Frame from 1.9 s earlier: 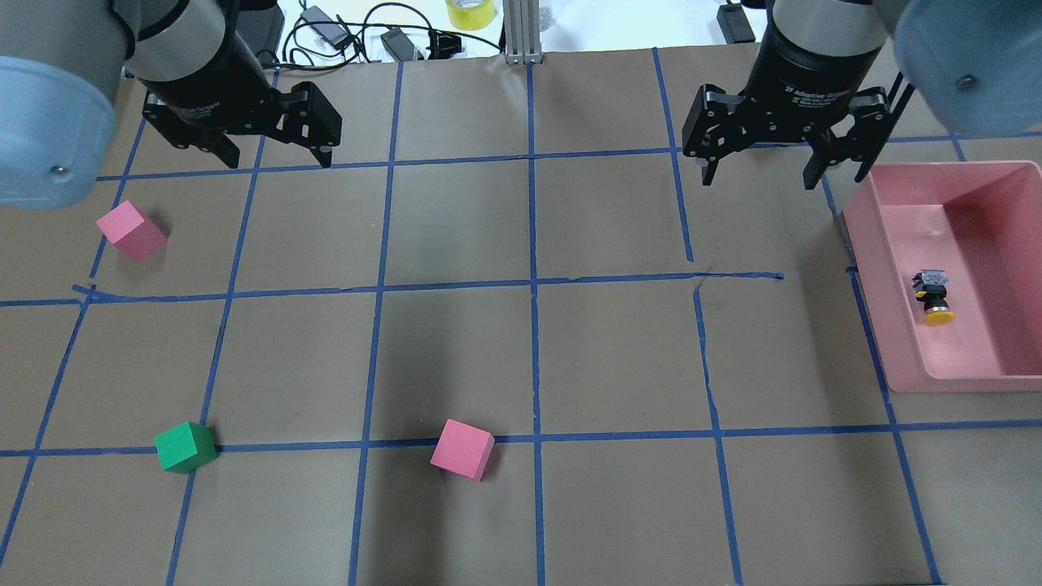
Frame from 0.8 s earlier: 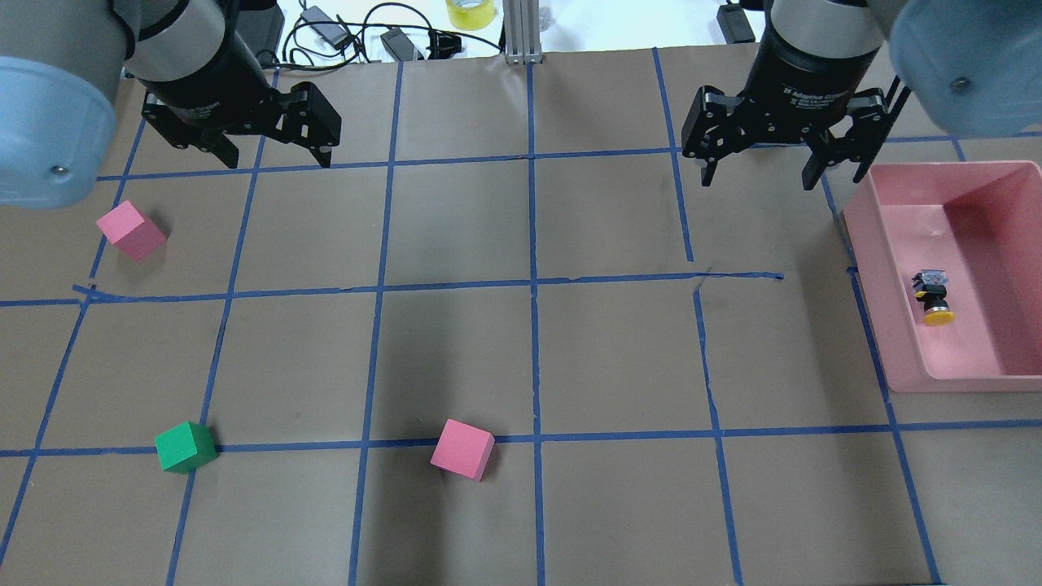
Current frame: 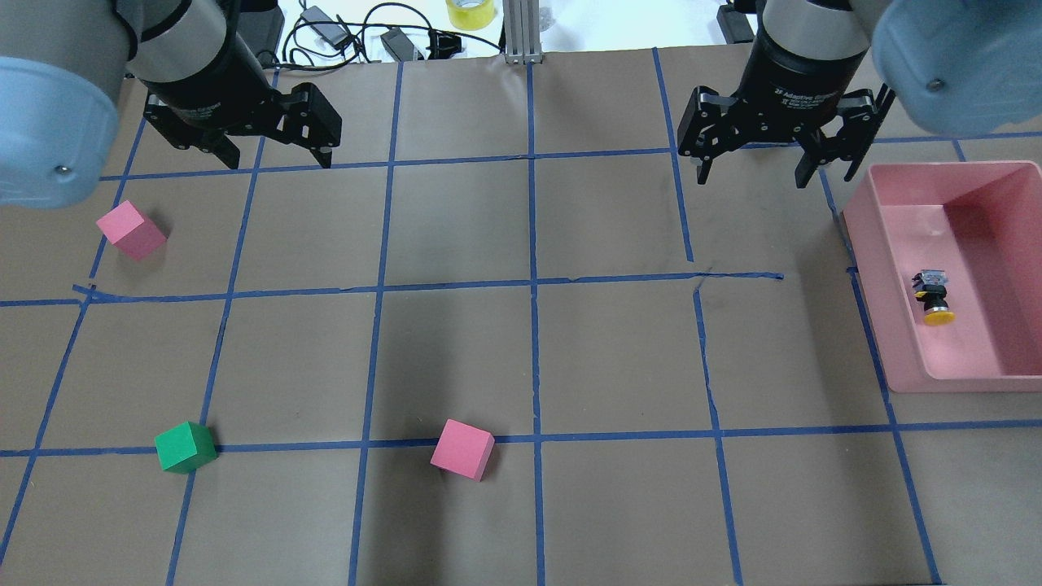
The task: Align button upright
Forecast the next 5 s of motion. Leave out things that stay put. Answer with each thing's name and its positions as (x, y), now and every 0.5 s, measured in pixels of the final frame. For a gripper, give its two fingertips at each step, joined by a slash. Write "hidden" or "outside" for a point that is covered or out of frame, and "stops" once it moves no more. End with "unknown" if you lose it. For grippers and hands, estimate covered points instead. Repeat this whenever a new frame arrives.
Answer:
black push button with yellow cap: (933, 296) (933, 296) (933, 296) (933, 296) (933, 296) (933, 296) (933, 296) (933, 296) (943, 298) (967, 282) (978, 239)
robot's right gripper: (704, 177)/(795, 181) (730, 148)/(819, 155) (851, 144)/(940, 151) (914, 195)/(992, 197) (915, 231)/(984, 233) (918, 258)/(982, 261) (911, 272)/(973, 275) (916, 283)/(976, 285) (922, 287)/(961, 288) (948, 267)/(977, 268) (975, 226)/(1007, 226)

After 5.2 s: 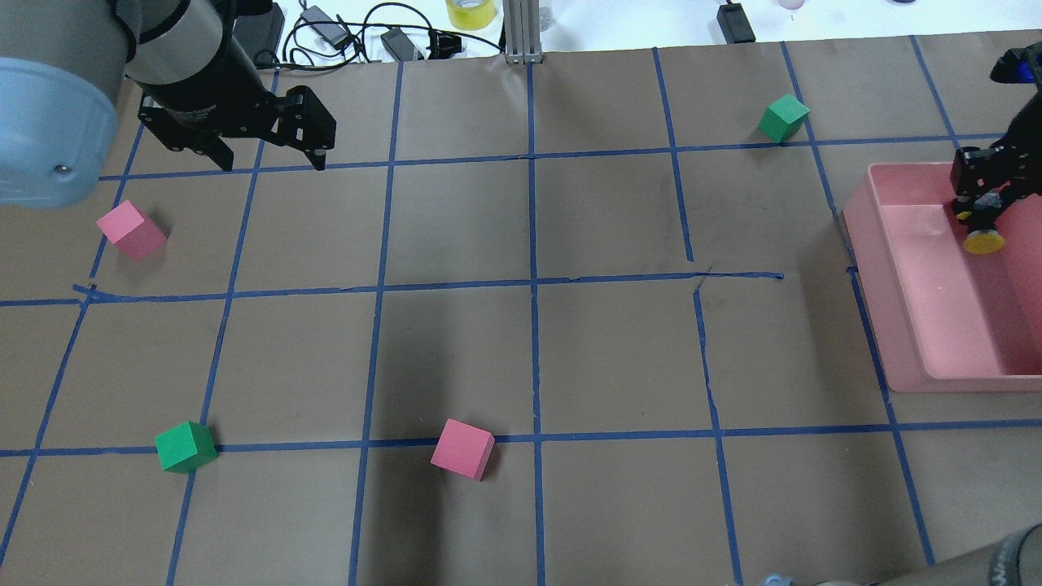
black push button with yellow cap: (982, 223) (761, 205) (599, 214) (527, 226) (522, 231) stops
robot's left gripper: (232, 164)/(317, 162) (232, 164)/(317, 162) (233, 164)/(317, 162) (233, 165)/(318, 163) (234, 165)/(318, 163) (234, 165)/(318, 162) (224, 159)/(309, 156) (222, 148)/(308, 145) (254, 163)/(340, 161) (295, 193)/(378, 187) (358, 201)/(433, 197)
robot's right gripper: (956, 208)/(988, 209) (749, 189)/(778, 192) (585, 203)/(610, 202) (518, 215)/(542, 213) (512, 221)/(535, 219) (507, 217)/(532, 215) (494, 202)/(549, 198) (561, 188)/(624, 176) (656, 187)/(731, 173) (704, 200)/(789, 187) (730, 195)/(814, 181)

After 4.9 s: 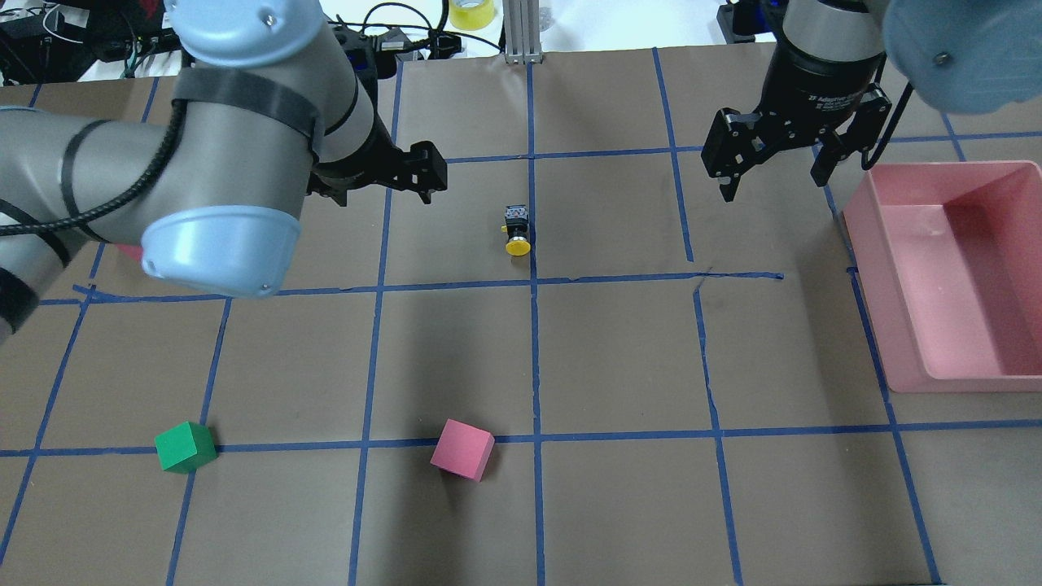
robot's left gripper: (347, 198)/(424, 194) (400, 217)/(467, 212) (444, 241)/(503, 237) (463, 242)/(518, 238) (480, 231)/(532, 228) (491, 229)/(541, 228) (493, 234)/(534, 235) (502, 237)/(525, 237) (504, 220)/(525, 219) (503, 214)/(525, 212) (505, 235)/(528, 229)

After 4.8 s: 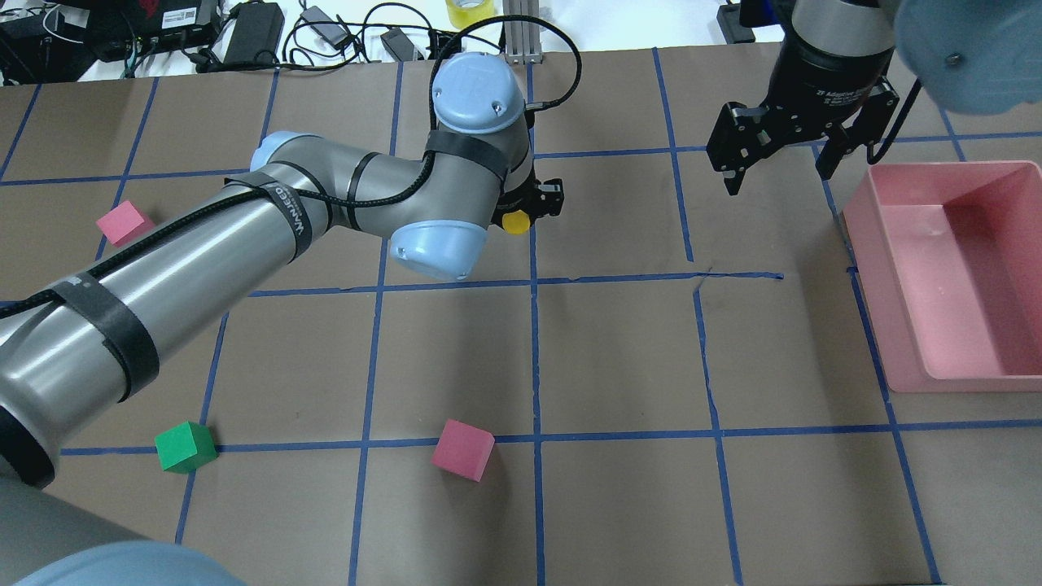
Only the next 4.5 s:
black push button with yellow cap: (516, 213) (520, 232) (523, 250) (526, 268) (526, 280) stops
robot's left gripper: (504, 223)/(527, 220) (513, 250)/(535, 241) (522, 265)/(541, 251) (523, 278)/(541, 264) (510, 287)/(550, 257) (491, 265)/(541, 230) (425, 240)/(487, 213) (316, 211)/(394, 208) (285, 158)/(362, 167) (274, 146)/(353, 156)

